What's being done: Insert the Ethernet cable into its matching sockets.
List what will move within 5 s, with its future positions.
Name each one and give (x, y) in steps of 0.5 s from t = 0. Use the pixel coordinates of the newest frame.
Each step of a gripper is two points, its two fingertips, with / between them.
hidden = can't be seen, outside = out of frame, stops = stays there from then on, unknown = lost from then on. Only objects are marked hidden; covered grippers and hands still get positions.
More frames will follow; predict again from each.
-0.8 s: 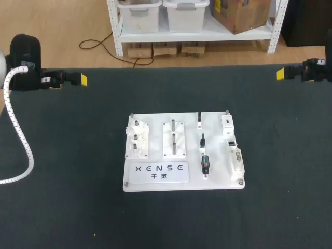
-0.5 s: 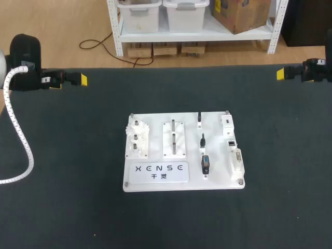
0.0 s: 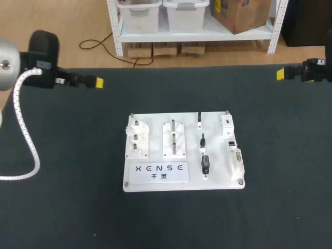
robot's left gripper: (77, 80)/(100, 84) (119, 84)/(134, 102) (148, 103)/(150, 132) (158, 118)/(159, 146) (164, 125)/(166, 152) stops
robot's right gripper: (279, 77)/(302, 79) (279, 77)/(302, 79) (279, 77)/(302, 79) (279, 77)/(302, 79) (279, 77)/(302, 79) (257, 85)/(280, 85) (221, 111)/(248, 110) (198, 129)/(228, 125) (190, 139)/(221, 134) (194, 141)/(214, 138) (201, 141)/(206, 140)

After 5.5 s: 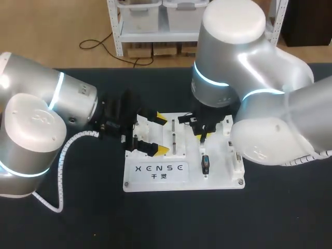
black Ethernet cable plug: (203, 137) (214, 126) (229, 128) (234, 130) (234, 131) (234, 132) (234, 133) (234, 134) stops
robot's right gripper: (201, 136)/(205, 136) (211, 126)/(216, 125) (227, 127)/(231, 127) (231, 131)/(236, 130) (231, 133)/(235, 133) (231, 133)/(236, 133) (231, 133)/(235, 133) (231, 133)/(236, 133) (231, 135)/(235, 134) stops

